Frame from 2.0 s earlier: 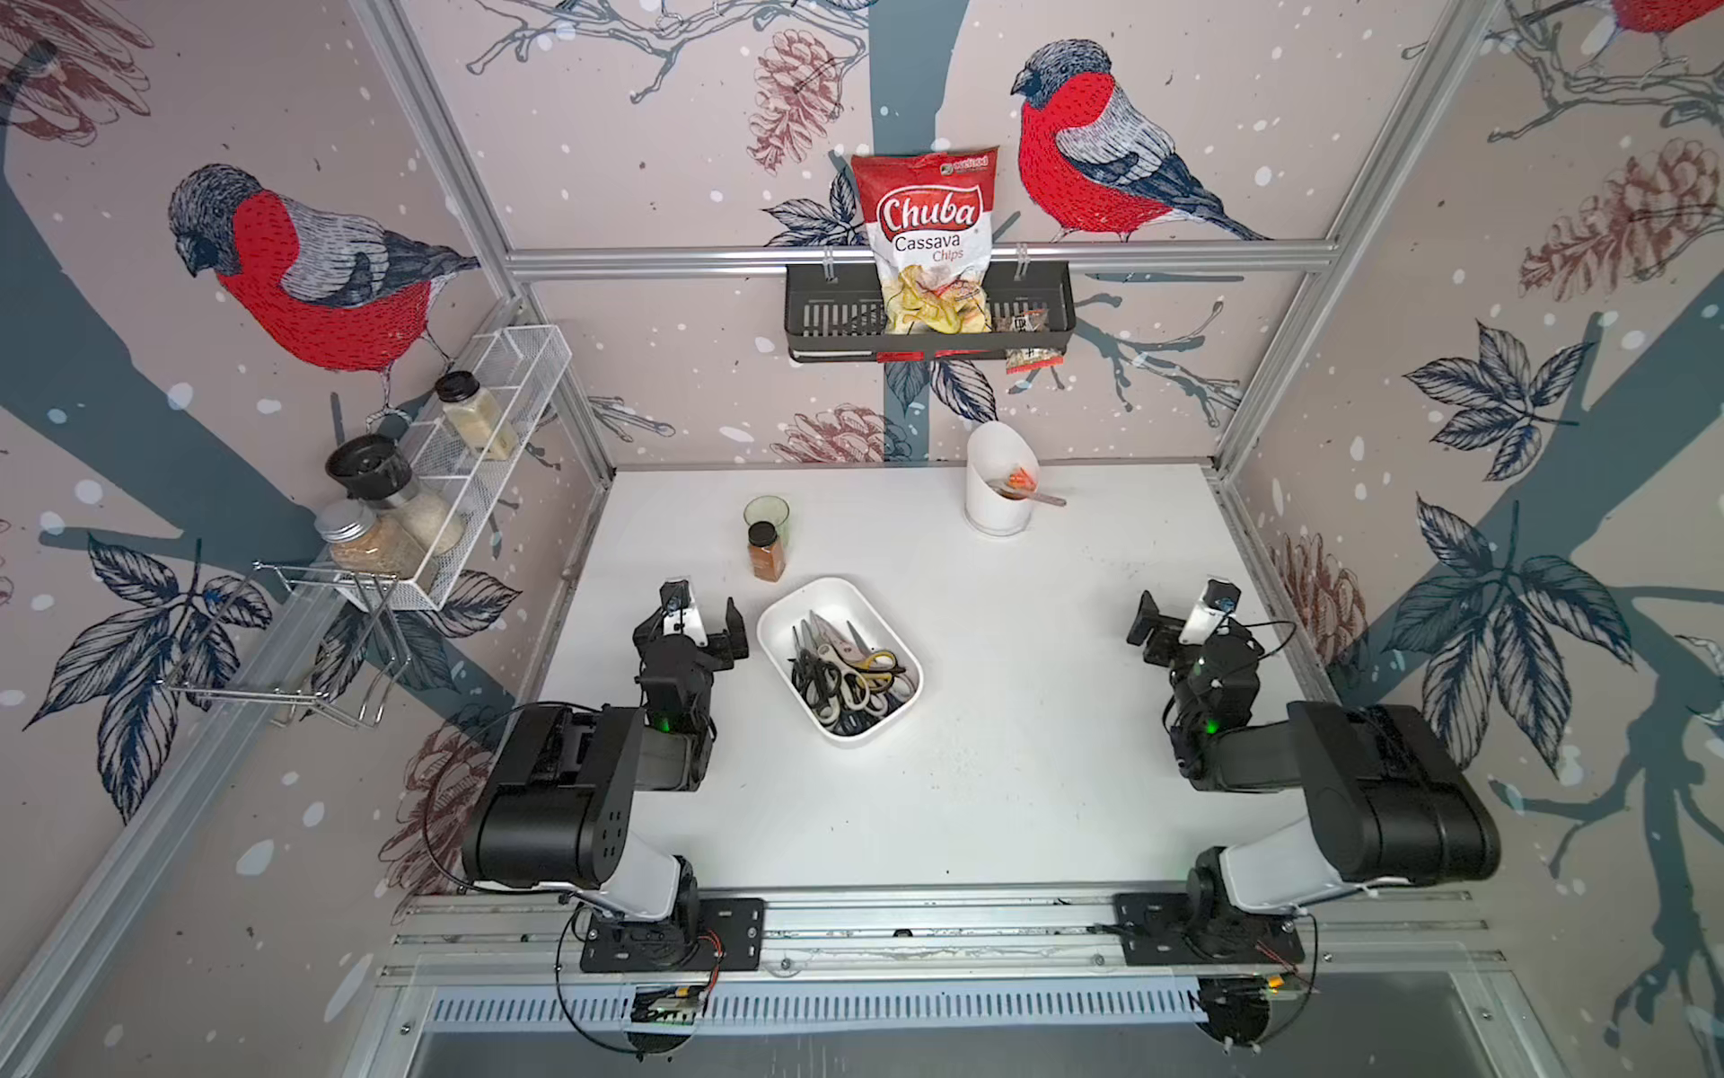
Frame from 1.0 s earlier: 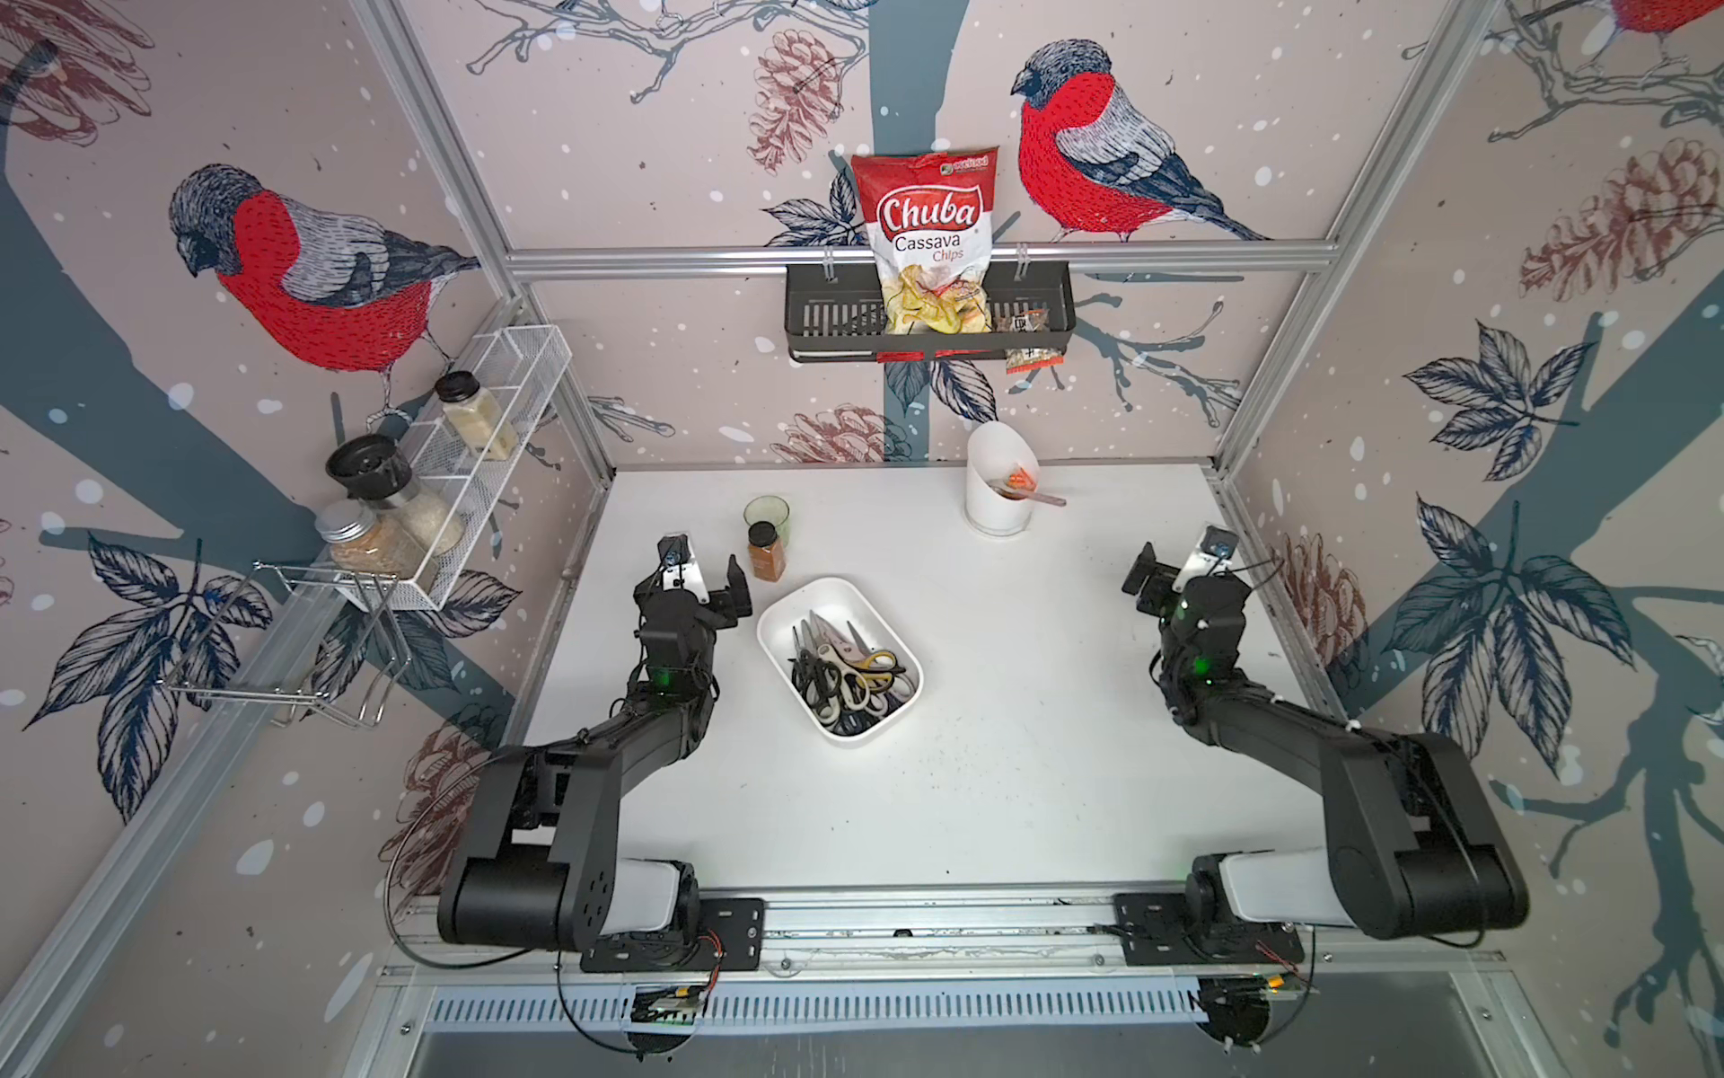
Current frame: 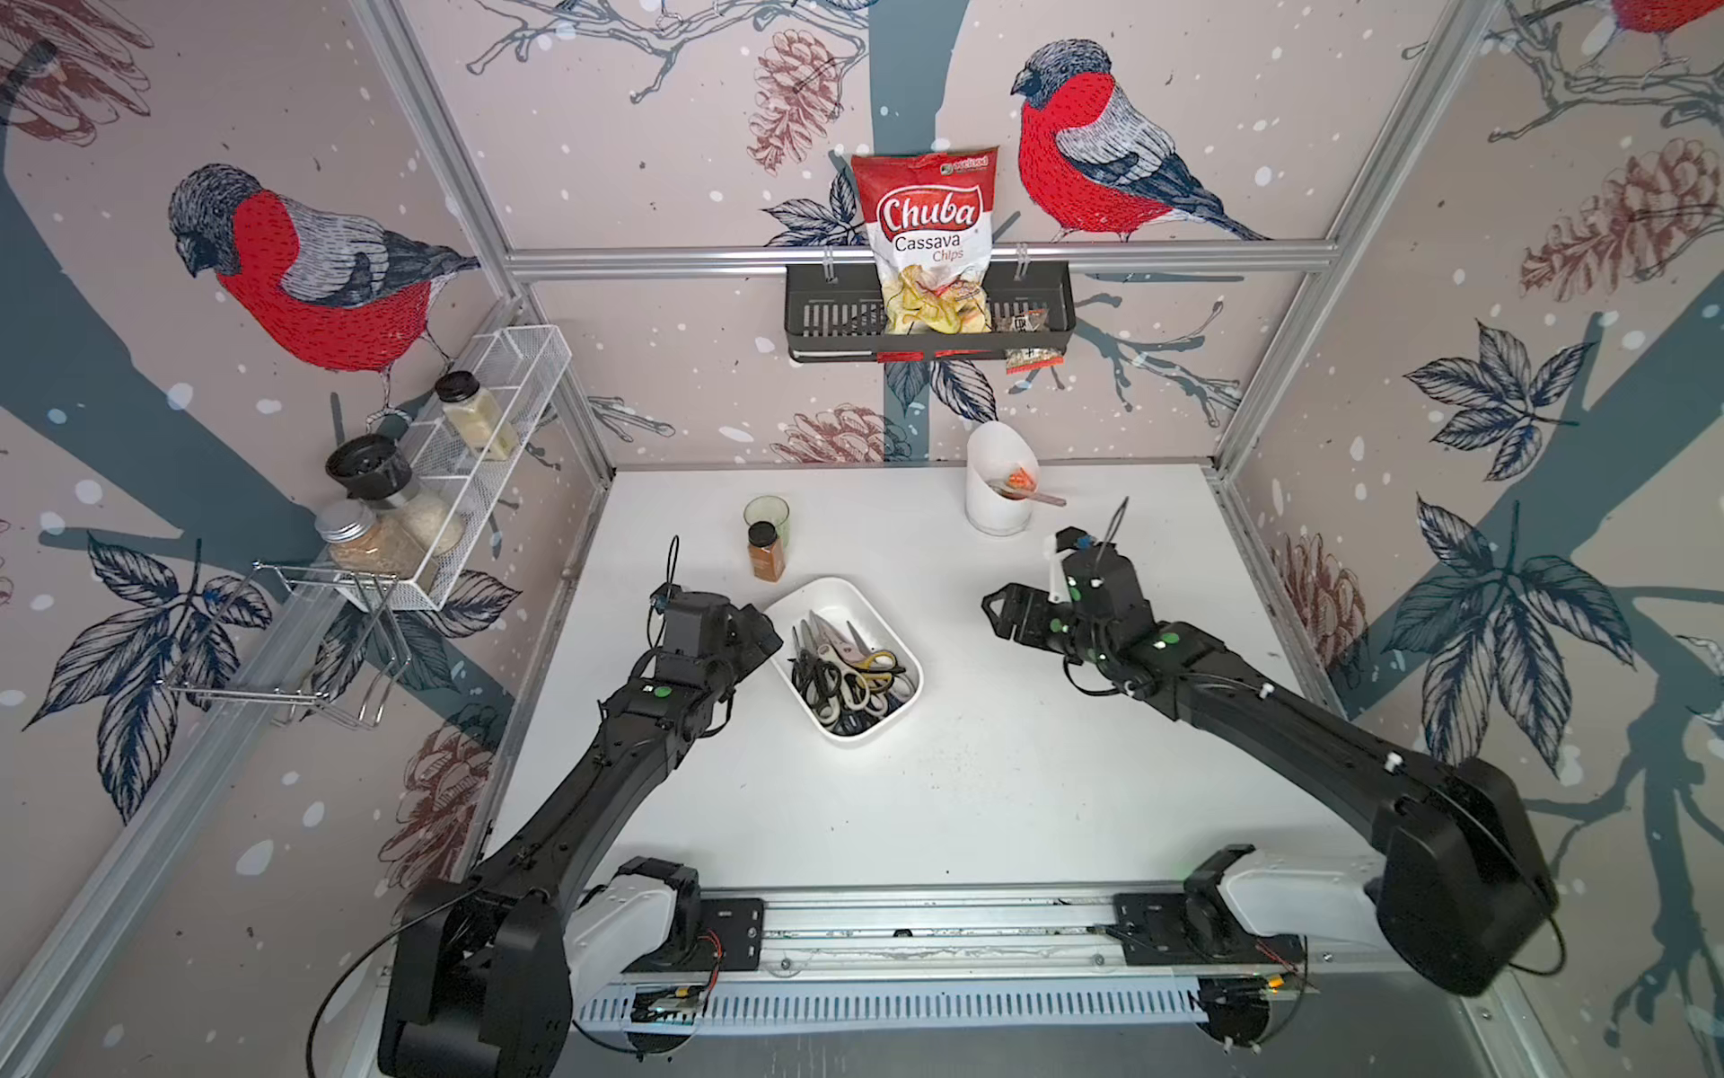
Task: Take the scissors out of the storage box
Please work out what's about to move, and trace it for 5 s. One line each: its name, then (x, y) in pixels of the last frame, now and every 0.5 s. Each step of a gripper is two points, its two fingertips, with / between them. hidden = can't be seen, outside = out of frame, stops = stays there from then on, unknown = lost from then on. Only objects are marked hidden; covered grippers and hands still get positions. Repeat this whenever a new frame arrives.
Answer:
medium black scissors: (816, 671) (817, 671) (818, 671) (816, 671) (816, 670) (825, 661) (846, 643) (906, 619) (983, 601) (1060, 584) (1093, 577)
robot's left gripper: (719, 660)/(766, 620) (716, 657)/(758, 615) (715, 673)/(758, 632) (701, 671)/(747, 631) (698, 679)/(745, 639) (691, 676)/(741, 637) (694, 670)/(743, 632) (731, 641)/(780, 612) (747, 628)/(796, 600) (746, 647)/(795, 617) (740, 644)/(790, 615)
robot's right gripper: (986, 601)/(1030, 613) (858, 654)/(881, 652) (826, 674)/(845, 668) (827, 668)/(842, 662) (827, 679)/(841, 674) (836, 675)/(838, 674) (849, 664)/(855, 662) (978, 604)/(983, 604) (1098, 602)/(1103, 603) (1113, 598)/(1118, 598) (1102, 598)/(1127, 597)

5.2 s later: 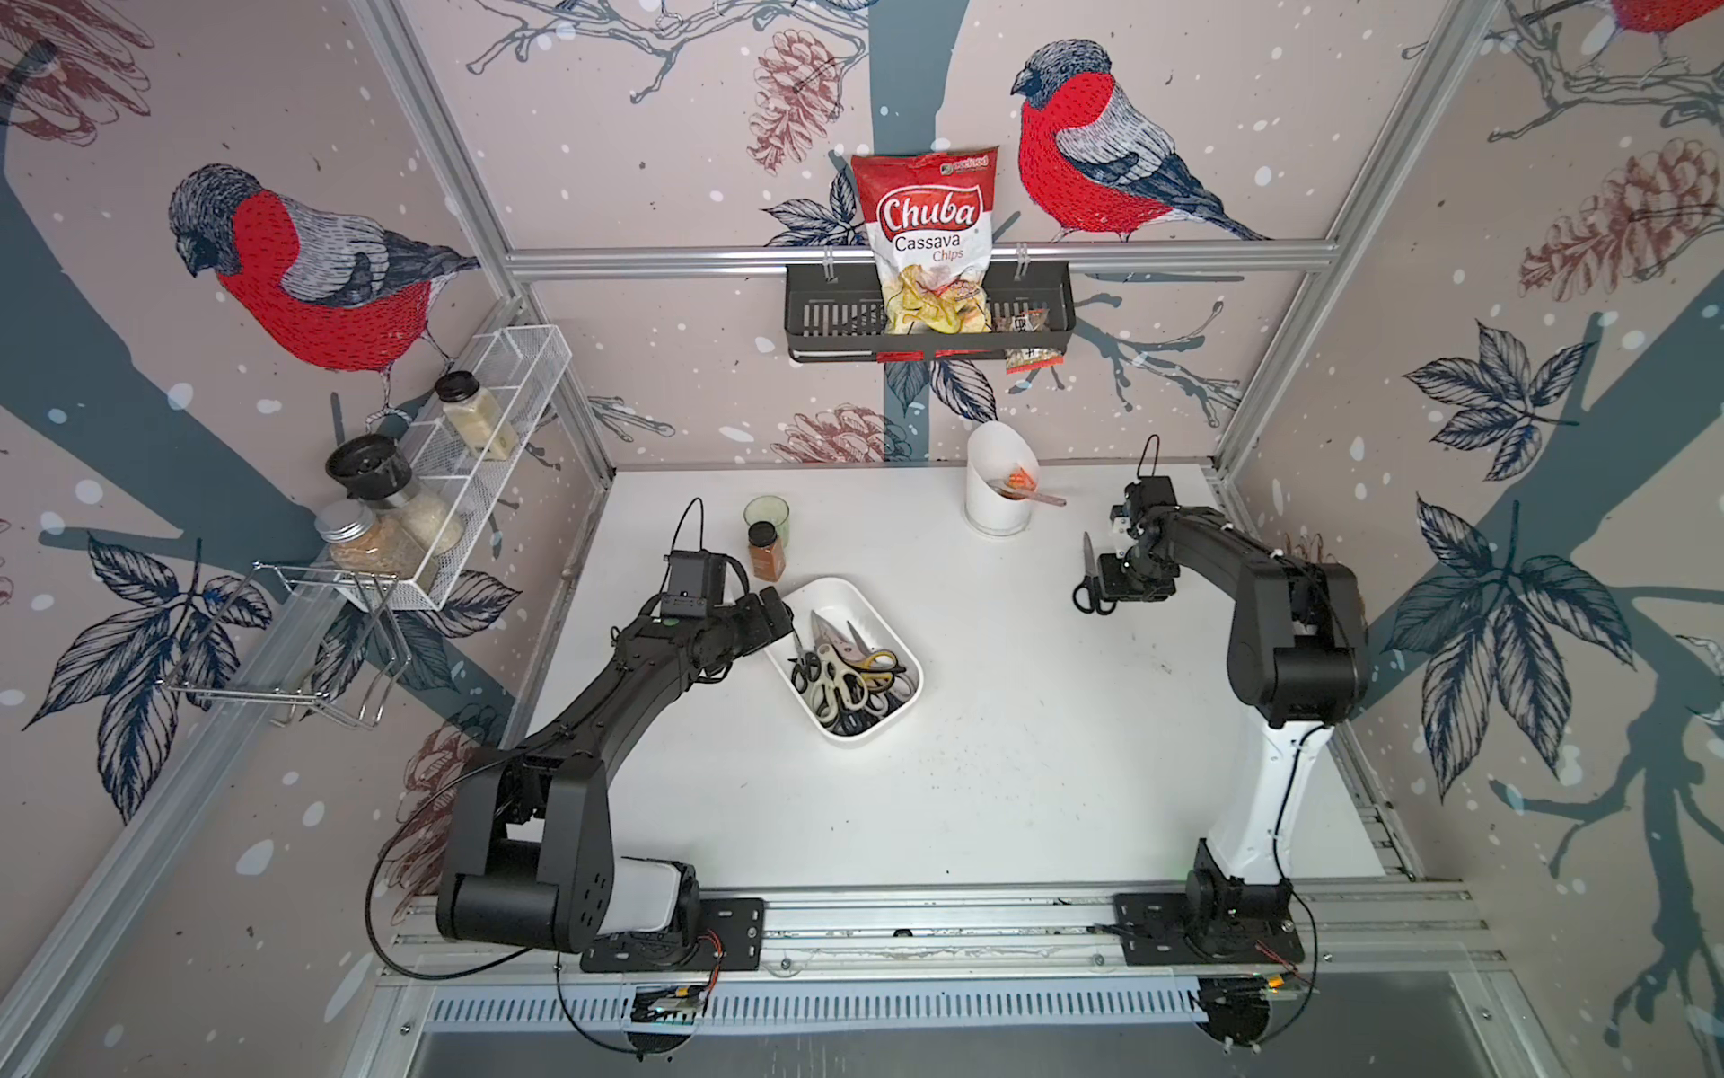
cream-handled scissors: (832, 674) (832, 674) (832, 674) (827, 674) (822, 671) (814, 660) (814, 641) (905, 598) (1001, 592) (1029, 585) (1035, 580)
robot's left gripper: (740, 642)/(790, 613) (733, 648)/(783, 617) (716, 676)/(764, 640) (712, 681)/(760, 645) (707, 688)/(756, 652) (705, 696)/(753, 658) (704, 696)/(753, 658) (720, 669)/(767, 634) stops
robot's right gripper: (1101, 595)/(1130, 595) (1035, 584)/(1061, 582) (876, 646)/(892, 642) (852, 689)/(868, 685) (852, 692)/(867, 687) (855, 687)/(858, 686) (858, 670)/(863, 669) (942, 636)/(946, 636) (1037, 629)/(1042, 630) (1061, 614)/(1065, 615) (1061, 612)/(1067, 612)

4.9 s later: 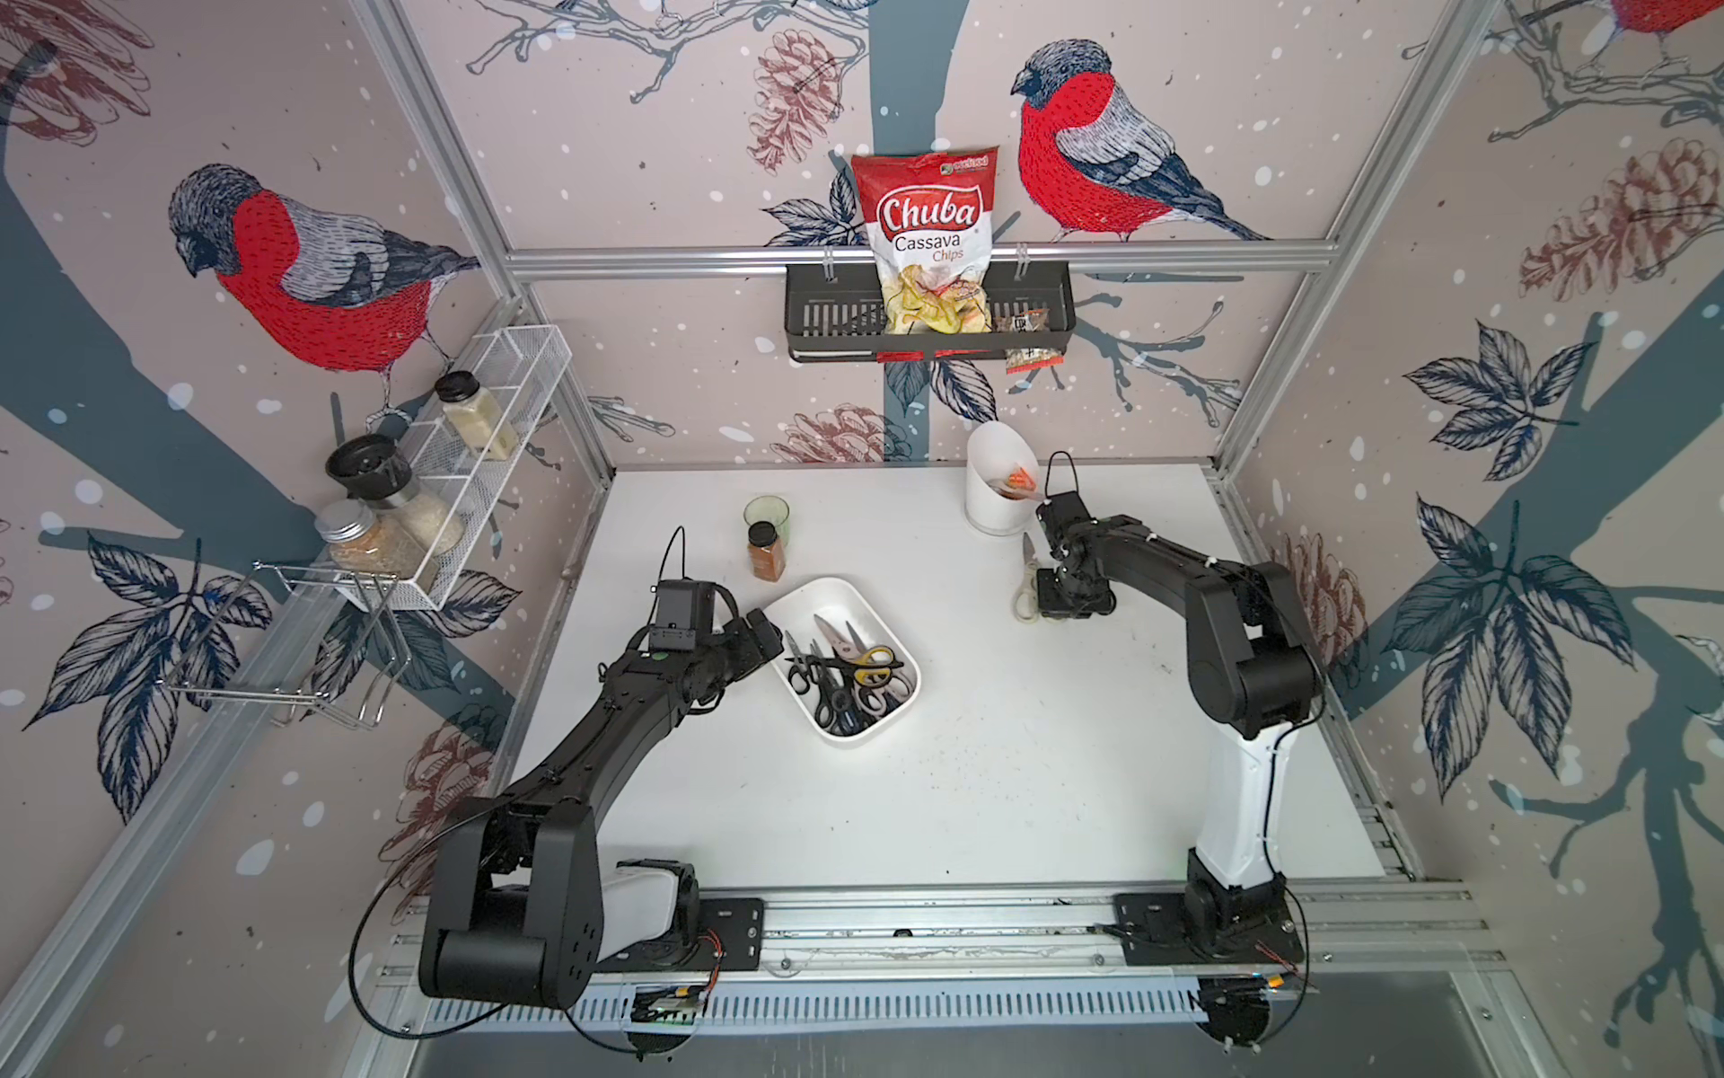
yellow and black scissors: (854, 663) (854, 663) (854, 663) (854, 663) (854, 663) (854, 663) (853, 663) (854, 658) (858, 649) (899, 625) (948, 598)
robot's left gripper: (730, 667)/(779, 634) (726, 667)/(775, 632) (723, 665)/(772, 630) (711, 673)/(757, 634) stops
robot's right gripper: (1061, 612)/(1066, 612) (1057, 609)/(1074, 609) (1032, 577)/(1050, 577) (903, 613)/(921, 607) (844, 667)/(859, 656) (852, 688)/(866, 675) (857, 692)/(869, 679) (862, 692)/(867, 687) (863, 674)/(867, 670) (892, 616)/(897, 615) (947, 593)/(952, 594)

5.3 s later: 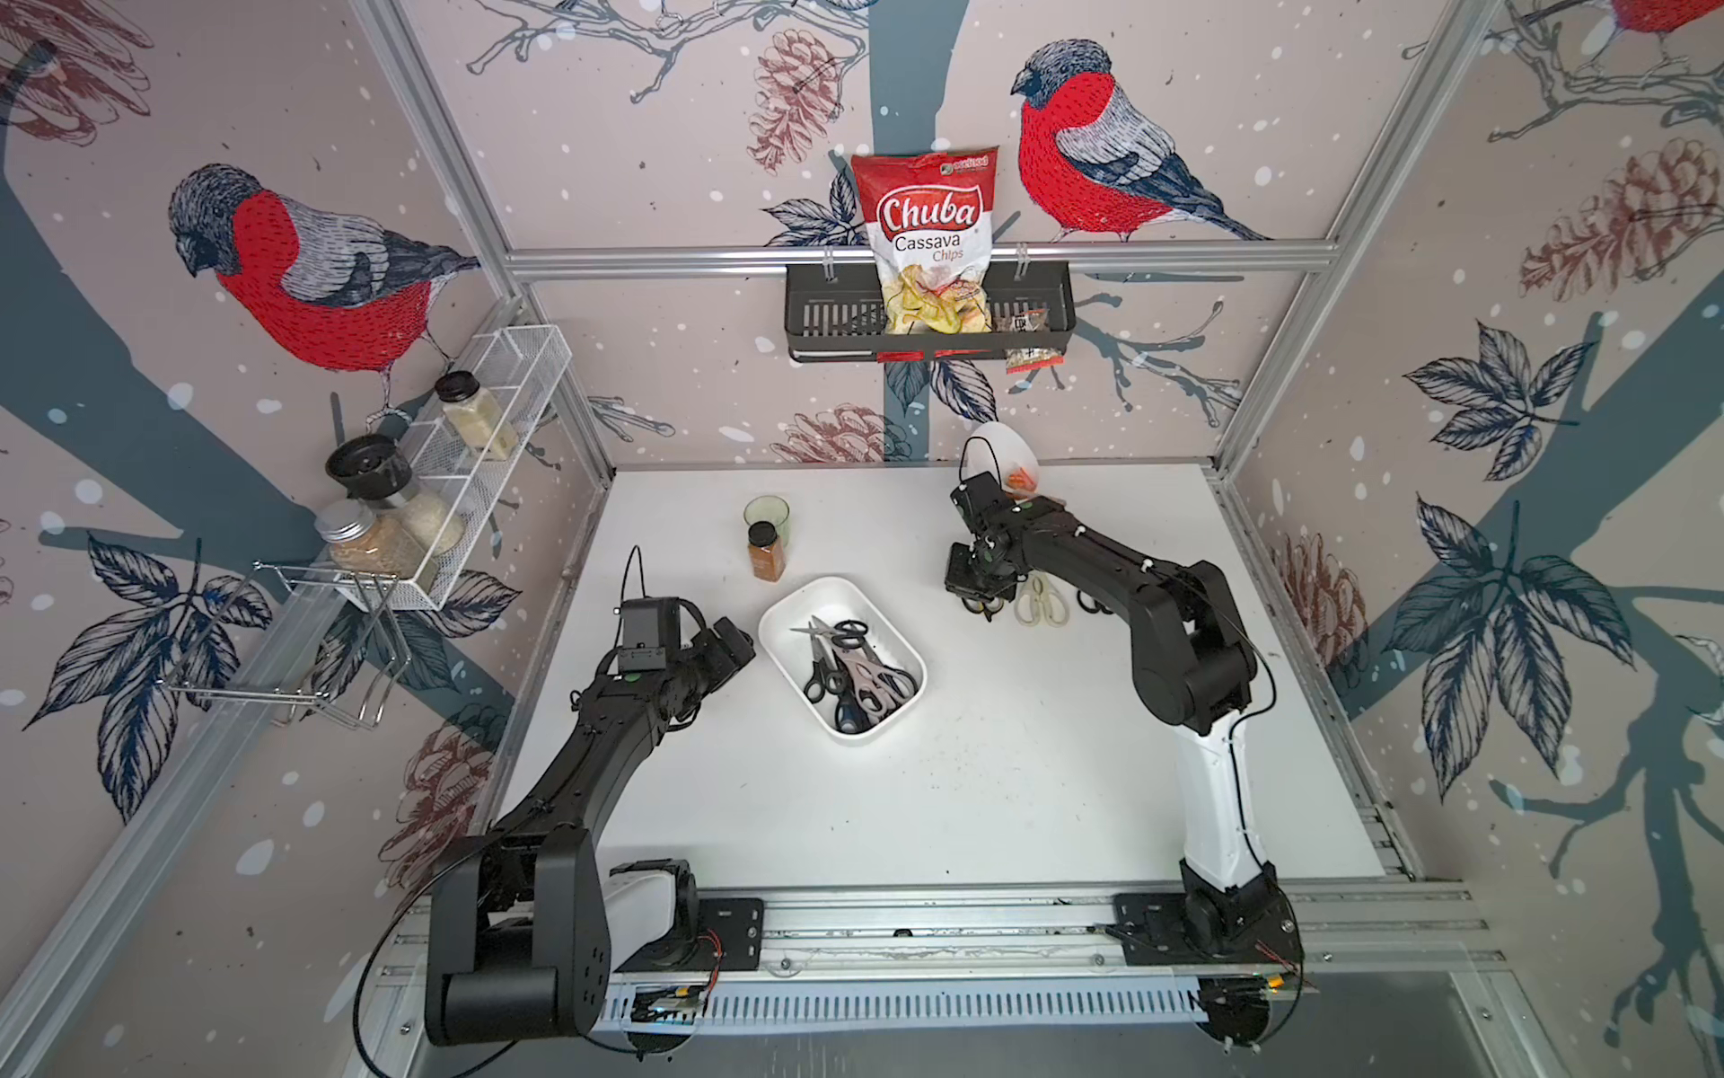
pink scissors: (854, 660) (854, 660) (854, 660) (854, 660) (854, 660) (852, 659) (840, 651) (832, 646) (831, 640) (819, 630) (802, 605)
robot's right gripper: (959, 592)/(964, 594) (961, 605)/(965, 606) (954, 596)/(970, 601) (895, 603)/(912, 601) (848, 669)/(864, 662) (844, 695)/(859, 688) (853, 699)/(867, 693) (855, 695)/(859, 693) (856, 692)/(861, 691) (845, 686)/(849, 685) (819, 652)/(823, 651)

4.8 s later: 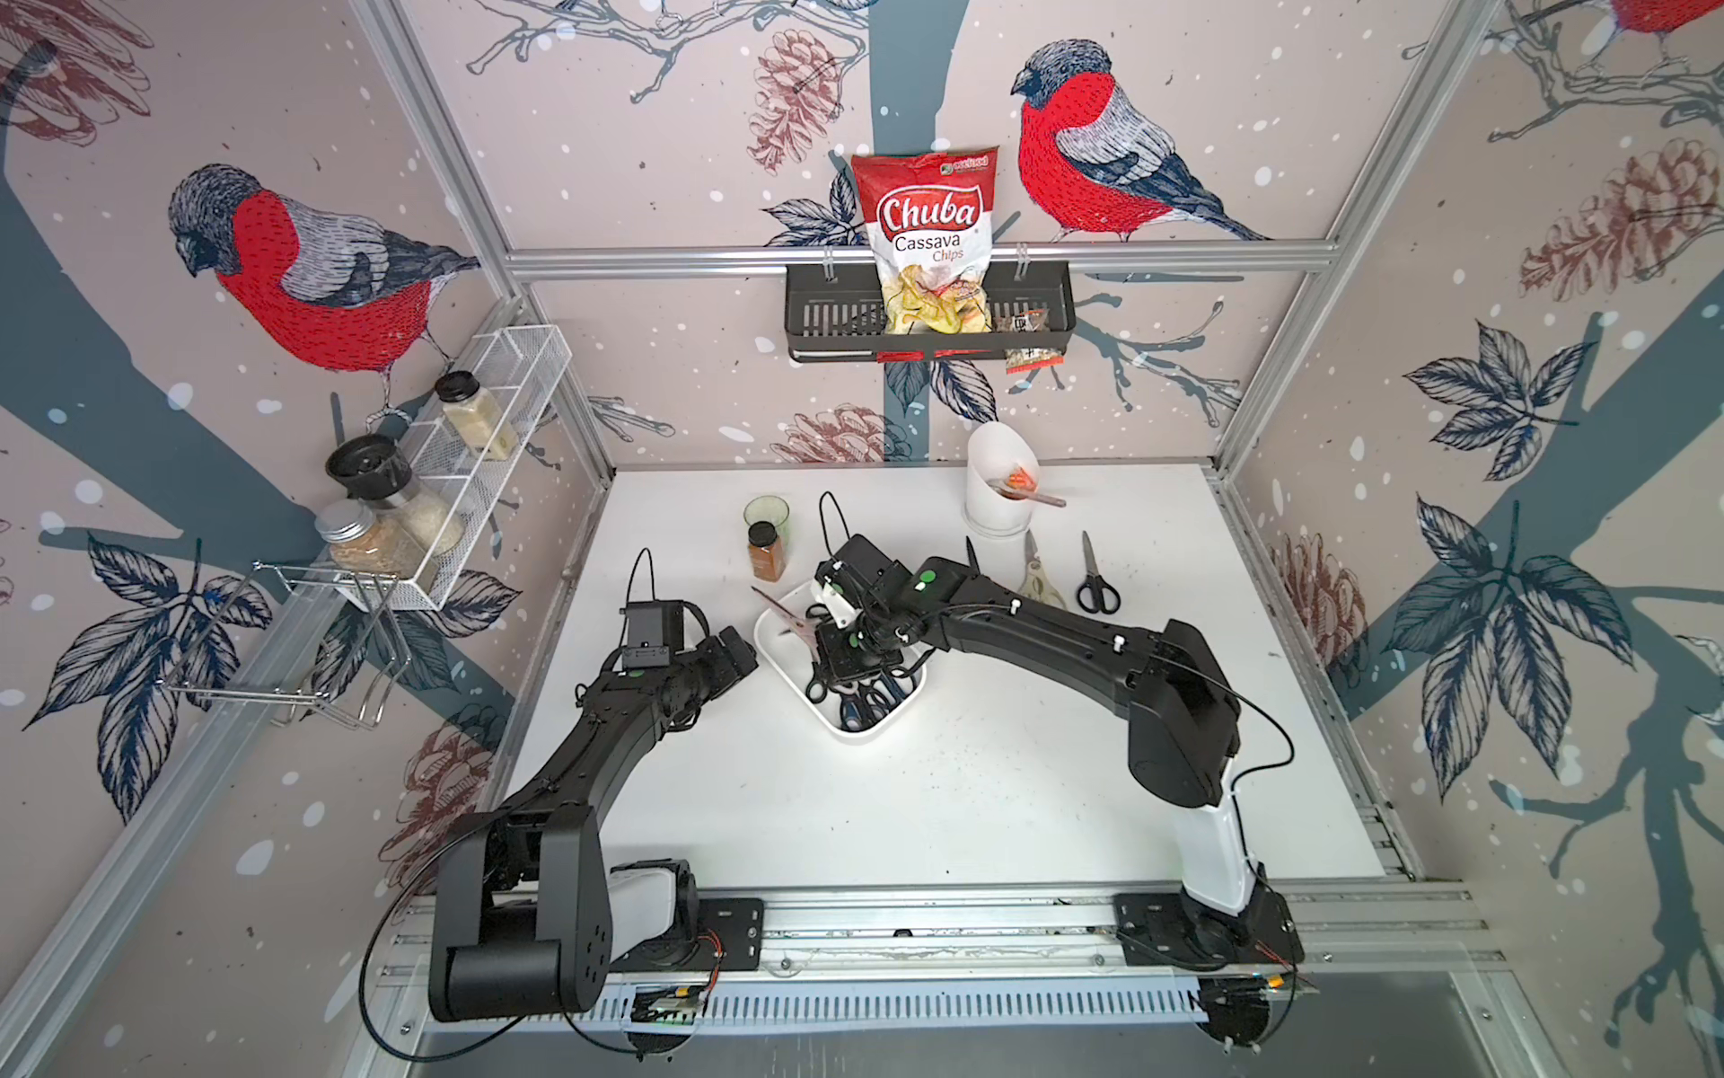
white storage box: (838, 660) (838, 660) (838, 660) (838, 660) (838, 660) (838, 660) (838, 660) (844, 670) (844, 699) (840, 720) (840, 720)
pink scissors: (803, 620) (843, 588) (912, 561) (929, 570) stops
small black scissors: (819, 668) (819, 668) (819, 668) (819, 668) (819, 668) (819, 668) (819, 668) (824, 678) (824, 704) (822, 722) (822, 722)
small black scissors with silver blades: (832, 639) (832, 639) (832, 639) (832, 639) (832, 639) (832, 639) (832, 639) (837, 644) (842, 662) (843, 676) (843, 676)
large black scissors: (849, 687) (849, 687) (849, 687) (849, 687) (849, 687) (849, 687) (849, 687) (845, 700) (835, 732) (827, 752) (827, 752)
blue-handled scissors: (878, 674) (878, 674) (878, 674) (878, 674) (878, 674) (878, 674) (878, 674) (880, 687) (877, 725) (873, 752) (873, 752)
robot's right gripper: (821, 674)/(825, 673) (860, 602)/(864, 603) (898, 571)/(902, 572) (911, 590)/(915, 592) (909, 599)/(915, 601) (880, 575)/(901, 580) (874, 649)/(892, 645) (866, 707)/(883, 698) (834, 788)/(853, 776) (855, 720)/(874, 712) (814, 737)/(834, 730)

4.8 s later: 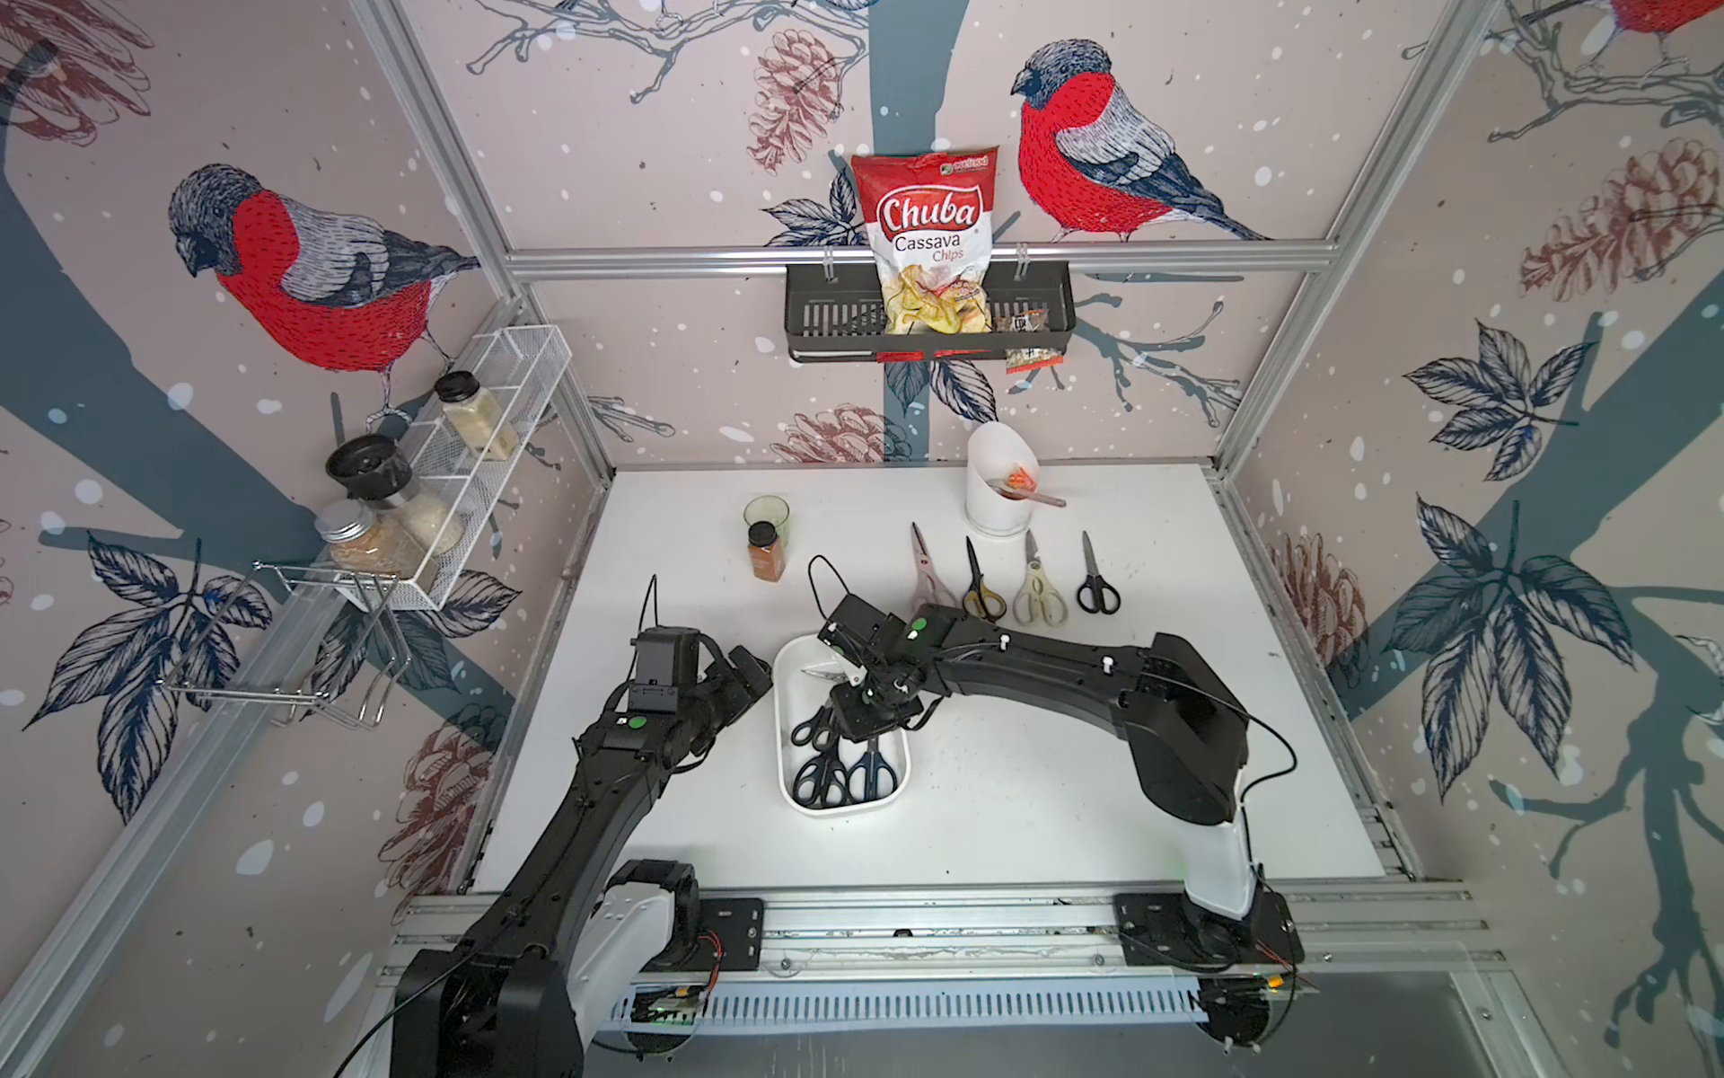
small black scissors: (822, 722) (822, 722) (822, 722) (822, 725) (822, 722) (827, 740) (900, 718) (967, 699) (1035, 680) stops
robot's left gripper: (723, 711)/(767, 668) (716, 718)/(761, 675) (713, 721)/(759, 679) (712, 722)/(759, 680) (711, 721)/(758, 680) (710, 720)/(757, 679) (720, 694)/(765, 654) (736, 667)/(782, 631) stops
robot's right gripper: (841, 734)/(861, 727) (814, 736)/(832, 732) (821, 737)/(839, 735) (828, 739)/(839, 737) (833, 737)/(840, 736) (836, 758)/(842, 756) (903, 724)/(910, 721) (1044, 690)/(1051, 689) (1053, 695)/(1059, 694) (1057, 706)/(1063, 704) (1053, 683)/(1077, 677)

